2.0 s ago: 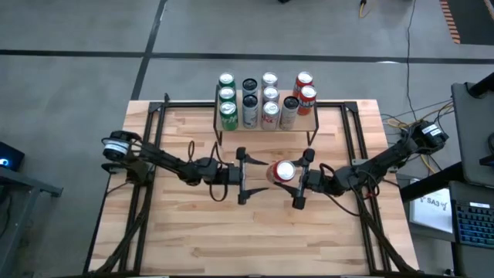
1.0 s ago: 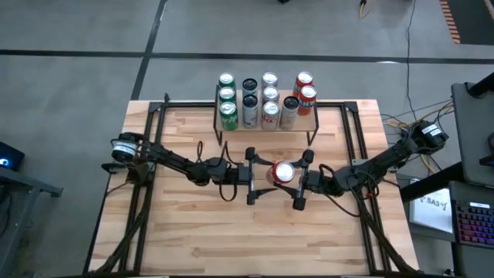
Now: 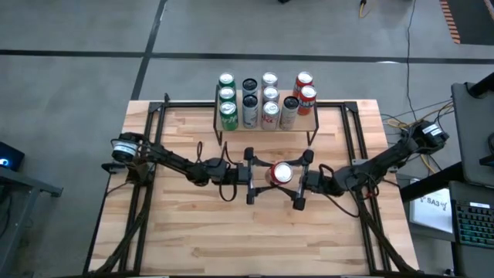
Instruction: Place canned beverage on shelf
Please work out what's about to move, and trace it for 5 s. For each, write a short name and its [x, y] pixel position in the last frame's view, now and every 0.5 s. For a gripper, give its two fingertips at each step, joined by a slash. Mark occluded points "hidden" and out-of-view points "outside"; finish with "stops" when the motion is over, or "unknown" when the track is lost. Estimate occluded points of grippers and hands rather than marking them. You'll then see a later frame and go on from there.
red soda can: [279, 174] [277, 169] [276, 168] [277, 166] [282, 160] [299, 148] [304, 143] [305, 132] [306, 125] [306, 122] [307, 120]
robot's left gripper: [276, 169]/[276, 186] [272, 163]/[275, 180] [273, 162]/[276, 179] [273, 162]/[276, 179] [272, 159]/[275, 183] [257, 153]/[261, 177] [234, 141]/[238, 166] [228, 137]/[234, 161] [220, 129]/[228, 153] stops
robot's right gripper: [274, 183]/[278, 162] [275, 178]/[281, 157] [273, 172]/[279, 155] [274, 170]/[280, 153] [276, 167]/[282, 151] [292, 153]/[299, 137] [300, 146]/[304, 130] [300, 136]/[303, 121] [301, 128]/[306, 114] [301, 123]/[307, 110] [302, 120]/[309, 108]

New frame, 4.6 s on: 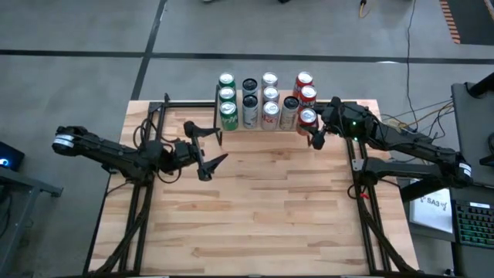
robot's right gripper: [300, 122]/[307, 110] [302, 119]/[309, 107] [301, 119]/[310, 105] [301, 117]/[312, 103] [304, 109]/[316, 94] [299, 115]/[307, 99] [290, 138]/[294, 129] [310, 133]/[310, 132] [319, 119]/[319, 119] [319, 117]/[319, 117] [316, 117]/[316, 117]

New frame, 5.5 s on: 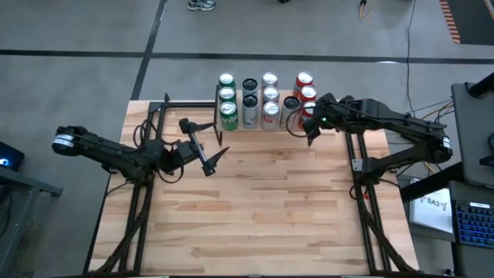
robot's right gripper: [318, 114]/[318, 114] [312, 106]/[312, 106] [306, 107]/[306, 107] [306, 106]/[306, 106] [309, 106]/[309, 106] [308, 107]/[308, 107] [308, 108]/[308, 108] [307, 109]/[307, 109] [307, 110]/[307, 110] stops

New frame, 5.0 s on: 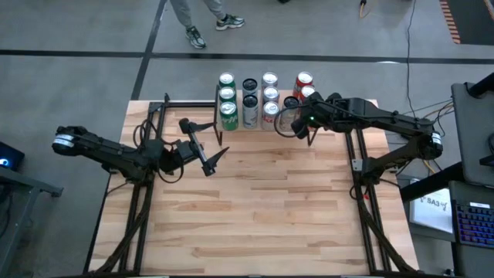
robot's right gripper: [306, 114]/[306, 114] [306, 114]/[306, 114] [306, 110]/[306, 110] [301, 118]/[301, 118] [317, 134]/[317, 134] [318, 126]/[318, 126] [316, 125]/[316, 125] [315, 122]/[315, 122] [316, 118]/[316, 118] [314, 123]/[314, 123] [317, 116]/[317, 116]

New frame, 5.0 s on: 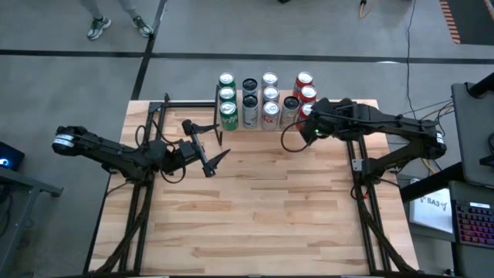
robot's left gripper: [220, 126]/[230, 149] [220, 126]/[230, 149] [220, 126]/[230, 149] [220, 126]/[230, 149] [220, 126]/[230, 149] [220, 126]/[230, 149] [227, 136]/[234, 159] [221, 130]/[232, 150] [235, 143]/[242, 162] [246, 132]/[252, 152] [251, 106]/[259, 125]
robot's right gripper: [317, 116]/[317, 116] [312, 127]/[312, 127] [313, 120]/[313, 120] [318, 115]/[318, 115] [314, 118]/[314, 118] [310, 121]/[310, 121] [298, 140]/[298, 140] [281, 157]/[281, 157] stops

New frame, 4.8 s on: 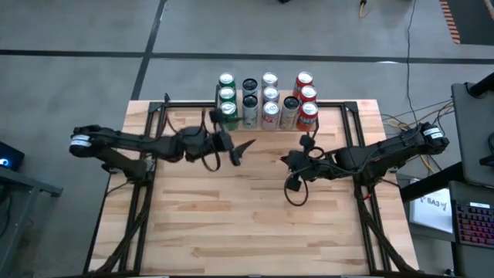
robot's left gripper: [248, 119]/[255, 140] [257, 104]/[260, 108] [257, 105]/[257, 105] [251, 104]/[251, 104] [252, 105]/[252, 105] [253, 107]/[253, 107] [252, 106]/[252, 106] [254, 100]/[254, 100] [253, 102]/[253, 102] [252, 108]/[252, 108] [253, 102]/[253, 102]

